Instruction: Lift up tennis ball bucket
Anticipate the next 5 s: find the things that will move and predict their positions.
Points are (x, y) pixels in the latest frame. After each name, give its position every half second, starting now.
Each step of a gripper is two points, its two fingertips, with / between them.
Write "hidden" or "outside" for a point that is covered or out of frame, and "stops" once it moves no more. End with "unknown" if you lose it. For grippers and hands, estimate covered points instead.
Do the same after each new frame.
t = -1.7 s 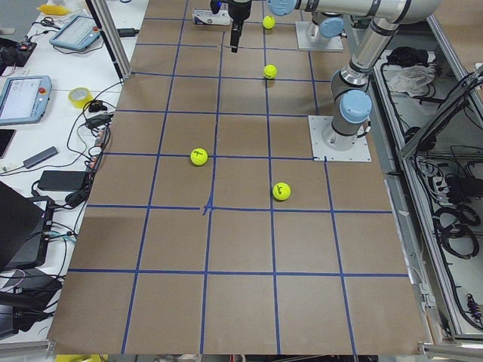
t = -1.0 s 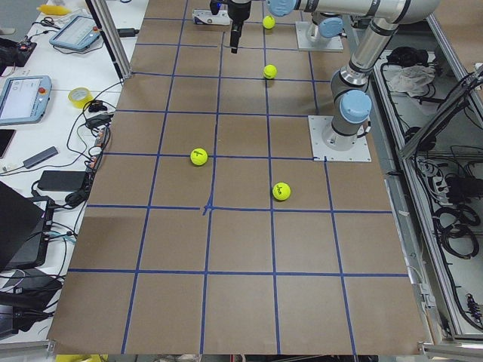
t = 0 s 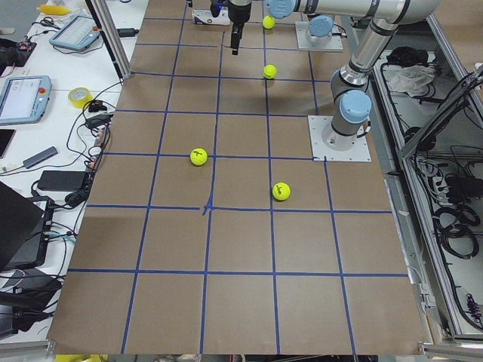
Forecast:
white tennis ball can: (211, 17) (211, 17) (211, 17) (212, 15) (212, 14) (213, 19) (214, 25) (215, 31) (215, 41) (216, 53) (216, 62)
left gripper: (189, 8)/(192, 2) (192, 16)/(194, 9) (193, 21)/(196, 13) (193, 19)/(196, 12) (193, 18)/(196, 11) (194, 23)/(200, 20) (196, 29)/(204, 30) (197, 35)/(208, 40) (201, 48)/(214, 52) (204, 61)/(219, 64) (207, 72)/(223, 74)

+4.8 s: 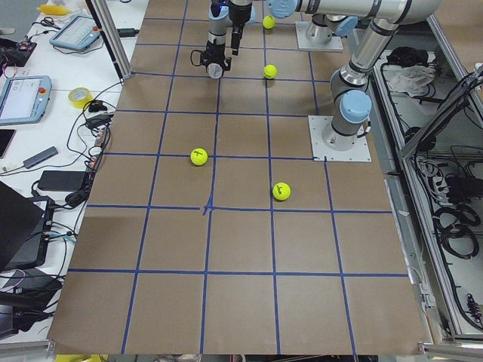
white tennis ball can: (216, 60) (215, 64) (215, 69) stops
left gripper: (207, 71)/(223, 72) (206, 75)/(223, 77) (205, 80)/(223, 82) (204, 79)/(223, 82) (203, 64)/(222, 66) (199, 34)/(216, 38) (195, 8)/(211, 14) outside outside outside outside
right gripper: (235, 55)/(234, 48) (234, 56)/(233, 49) (233, 56)/(231, 49) (231, 61)/(229, 54) (226, 77)/(221, 72) (222, 93)/(216, 88) (220, 104)/(213, 100) (220, 95)/(211, 92) (220, 86)/(210, 84) (219, 77)/(209, 76) (215, 70)/(208, 68)

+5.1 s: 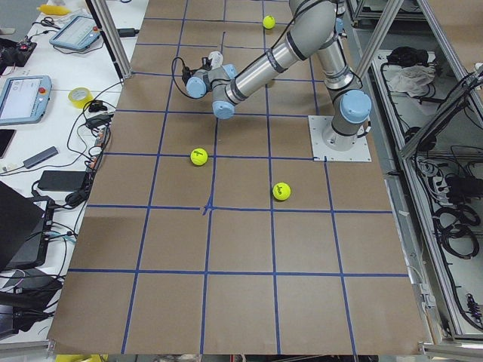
white tennis ball can: (214, 68) (206, 65) (199, 63) (193, 63) (188, 69) (184, 75) (181, 77) stops
right gripper: (214, 69)/(208, 66) (207, 60)/(203, 58) (201, 51)/(197, 49) (195, 46)/(192, 43) (191, 50)/(188, 48) (187, 55)/(185, 52) (186, 52)/(184, 48) (188, 41)/(187, 34) (201, 41)/(200, 34) (217, 43)/(217, 37) (227, 45)/(228, 38)

